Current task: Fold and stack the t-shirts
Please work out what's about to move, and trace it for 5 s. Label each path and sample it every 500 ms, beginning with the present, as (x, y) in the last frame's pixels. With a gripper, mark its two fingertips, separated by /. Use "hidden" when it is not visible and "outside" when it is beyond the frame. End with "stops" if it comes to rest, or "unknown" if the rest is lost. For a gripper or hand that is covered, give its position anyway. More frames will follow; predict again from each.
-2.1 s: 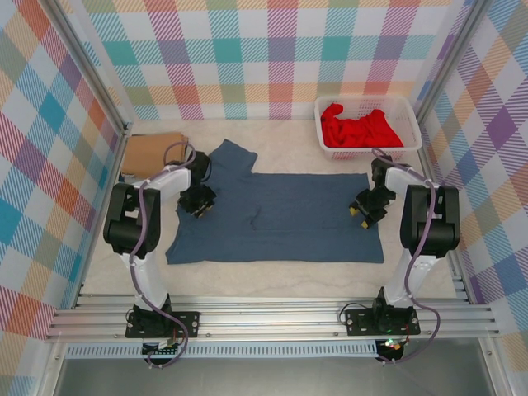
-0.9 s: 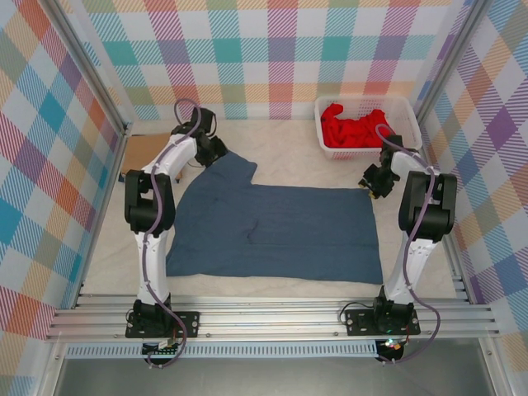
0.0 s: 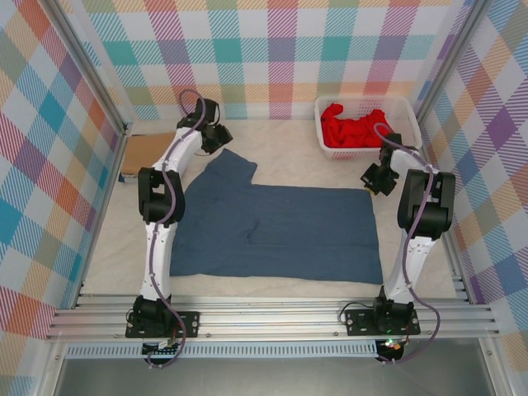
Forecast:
blue t-shirt: (266, 227) (266, 227) (266, 227) (266, 227) (269, 229) (272, 235) (273, 241) (273, 245) stops
robot's left gripper: (217, 146)/(226, 140) (218, 149)/(226, 144) (223, 150)/(226, 148) (224, 149)/(225, 149) (212, 156)/(213, 156) (193, 200)/(193, 200) (181, 221)/(181, 221) (178, 225)/(178, 225) (180, 251)/(180, 251) (184, 252)/(184, 252) (186, 259)/(186, 259)
robot's right gripper: (369, 190)/(369, 190) (369, 190)/(369, 190) (368, 190)/(368, 190) (364, 189)/(364, 189) (365, 190)/(365, 190) (372, 211)/(372, 211) (378, 221)/(378, 221) (381, 218)/(381, 218) (378, 236)/(378, 236) (380, 235)/(380, 235) (381, 228)/(381, 228)

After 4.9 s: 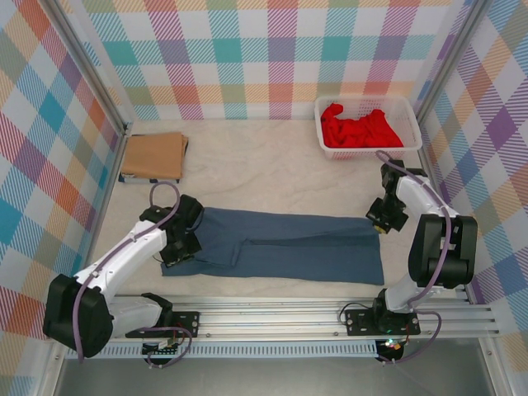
blue t-shirt: (274, 245) (274, 245) (274, 246) (274, 246) (274, 247) (274, 247) (274, 245) (274, 234) (281, 210) (280, 205) (279, 205)
robot's left gripper: (185, 258)/(185, 258) (188, 257)/(188, 257) (184, 255)/(184, 255) (181, 259)/(181, 259) (179, 260)/(182, 260) (189, 245)/(191, 244) (195, 264)/(197, 263) (200, 233)/(202, 232) (224, 169)/(227, 168) (217, 167)/(222, 162) (238, 197)/(242, 191)
robot's right gripper: (381, 230)/(381, 230) (382, 226)/(382, 226) (380, 239)/(380, 239) (380, 243)/(380, 243) (379, 245)/(382, 246) (379, 232)/(383, 234) (365, 240)/(368, 242) (369, 240)/(372, 244) (354, 250)/(357, 254) (340, 225)/(347, 232) (332, 231)/(339, 235)

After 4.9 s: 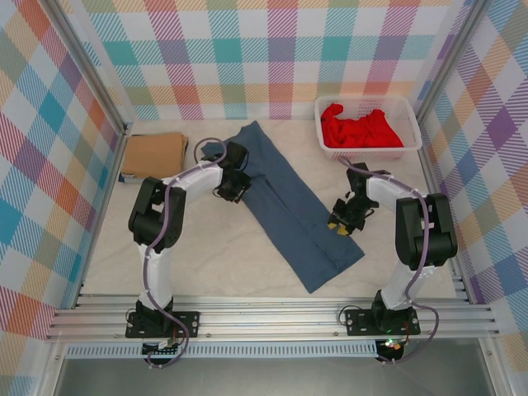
blue t-shirt: (280, 205) (272, 203) (260, 205) (259, 205) (259, 205) (259, 205) (259, 205) (259, 205) (258, 207) (258, 202) (257, 190)
robot's left gripper: (239, 197)/(244, 191) (228, 180)/(232, 174) (223, 171)/(227, 166) (210, 197)/(219, 190) (227, 283)/(239, 276) (227, 282)/(238, 276) (229, 287)/(239, 282) (241, 276)/(241, 275) (236, 282)/(236, 282) (235, 249)/(235, 249) (227, 206)/(227, 206)
robot's right gripper: (332, 227)/(338, 231) (310, 247)/(317, 250) (280, 252)/(287, 256) (294, 242)/(304, 248) (299, 274)/(309, 280) (297, 276)/(305, 281) (299, 278)/(303, 280) (291, 271)/(291, 271) (299, 284)/(299, 284) (293, 248)/(293, 248) (287, 201)/(287, 201)

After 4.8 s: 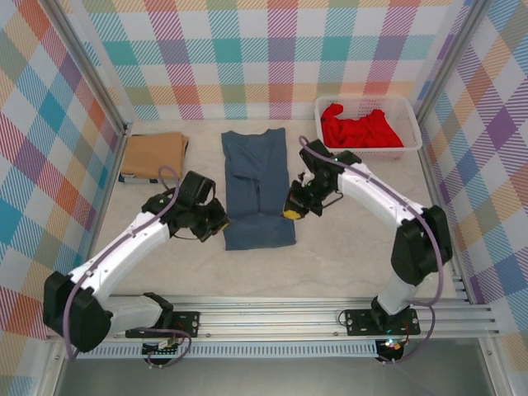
blue t-shirt: (257, 191) (257, 188) (257, 185) (257, 185) (257, 184) (257, 185) (256, 191) (255, 199) (255, 207) (254, 204) (253, 200)
robot's left gripper: (225, 224)/(225, 224) (228, 196)/(228, 196) (218, 200)/(229, 191) (223, 242)/(231, 231) (232, 240)/(237, 233) (234, 227)/(234, 227) (233, 255)/(234, 255) (225, 265)/(226, 265) (222, 232)/(222, 232) (220, 190)/(220, 190) (209, 180)/(218, 169)
robot's right gripper: (287, 215)/(287, 215) (287, 193)/(287, 193) (287, 185)/(298, 192) (287, 227)/(296, 234) (287, 231)/(296, 238) (289, 227)/(289, 227) (293, 253)/(293, 253) (293, 259)/(293, 259) (285, 214)/(285, 214) (274, 173)/(274, 173) (277, 165)/(289, 173)

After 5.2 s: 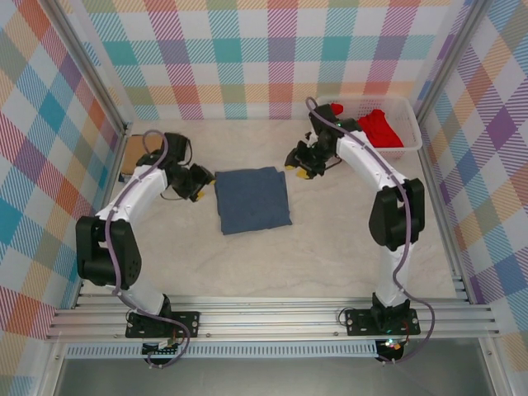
blue t-shirt: (253, 200) (253, 200) (253, 200) (255, 199) (242, 189) (218, 172) (191, 158) (172, 147) (157, 145) (151, 150) (151, 153)
robot's left gripper: (203, 193)/(211, 183) (216, 192)/(221, 185) (215, 202)/(224, 194) (227, 203)/(230, 200) (221, 181)/(221, 181) (200, 154)/(200, 154) (177, 132)/(177, 132) (157, 124)/(157, 124) (128, 123)/(129, 123) (118, 151)/(128, 148) (123, 128)/(134, 119)
robot's right gripper: (287, 169)/(296, 175) (273, 179)/(282, 182) (279, 185)/(285, 187) (282, 190)/(285, 191) (281, 189)/(288, 192) (284, 172)/(293, 176) (285, 183)/(293, 186) (287, 187)/(295, 191) (283, 191)/(291, 194) stops

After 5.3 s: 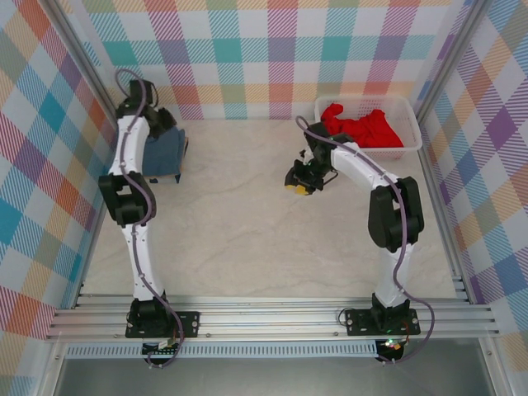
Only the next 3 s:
robot's left gripper: (161, 129)/(169, 124) (164, 160)/(175, 153) (117, 167)/(121, 159) (120, 172)/(127, 162) (133, 182)/(155, 158) (142, 240)/(172, 230) (158, 204)/(185, 198)
robot's right gripper: (287, 188)/(295, 192) (287, 189)/(294, 193) (286, 189)/(293, 193) (288, 187)/(296, 191) (327, 166)/(357, 176) (362, 206)/(392, 210) (356, 189)/(384, 192)

